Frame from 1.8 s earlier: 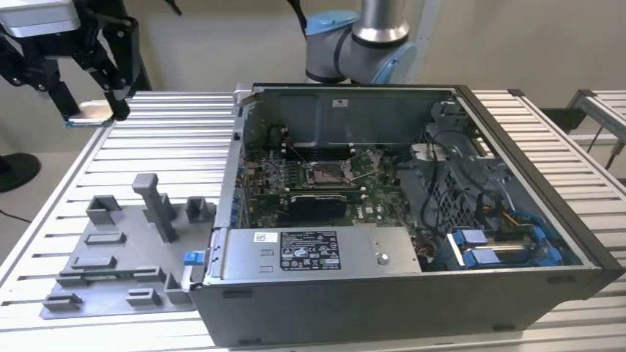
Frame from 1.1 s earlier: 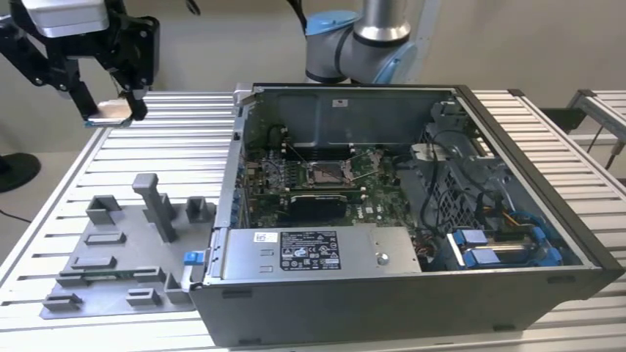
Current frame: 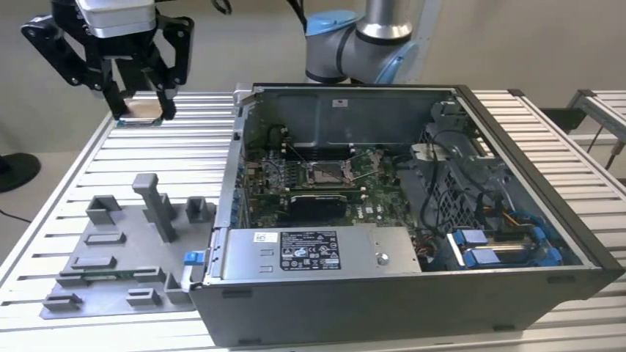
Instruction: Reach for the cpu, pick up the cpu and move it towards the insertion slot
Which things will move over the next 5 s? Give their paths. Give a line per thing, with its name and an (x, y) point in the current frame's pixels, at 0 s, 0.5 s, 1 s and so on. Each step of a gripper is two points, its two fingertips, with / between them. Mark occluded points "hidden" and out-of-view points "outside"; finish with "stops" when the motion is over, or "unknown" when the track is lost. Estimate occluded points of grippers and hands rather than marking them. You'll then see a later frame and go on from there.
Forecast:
square silver CPU: (142, 112) (162, 112) (181, 111) (198, 111) (215, 110) (230, 110) (244, 110) (258, 110) (274, 109) (292, 109) (311, 109)
gripper: (161, 115)/(161, 115) (178, 115)/(178, 115) (195, 115)/(195, 115) (211, 114)/(211, 114) (227, 114)/(227, 114) (241, 114)/(241, 114) (253, 114)/(253, 114) (267, 114)/(267, 114) (283, 113)/(283, 113) (300, 113)/(300, 113) (317, 113)/(317, 113)

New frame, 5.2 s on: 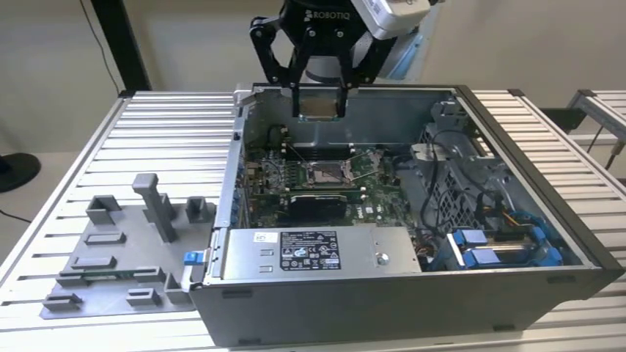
square silver CPU: (318, 109) (336, 108) (349, 108) (359, 108) (359, 108) (357, 104) (355, 99) (353, 93) (350, 88) (348, 82) (345, 77)
gripper: (324, 113)/(324, 113) (342, 113)/(342, 113) (357, 113)/(357, 113) (363, 113)/(363, 113) (363, 113)/(363, 113) (362, 110)/(362, 110) (360, 104)/(360, 104) (357, 97)/(357, 97) (354, 91)/(354, 91) (352, 86)/(352, 86) (349, 81)/(349, 81)

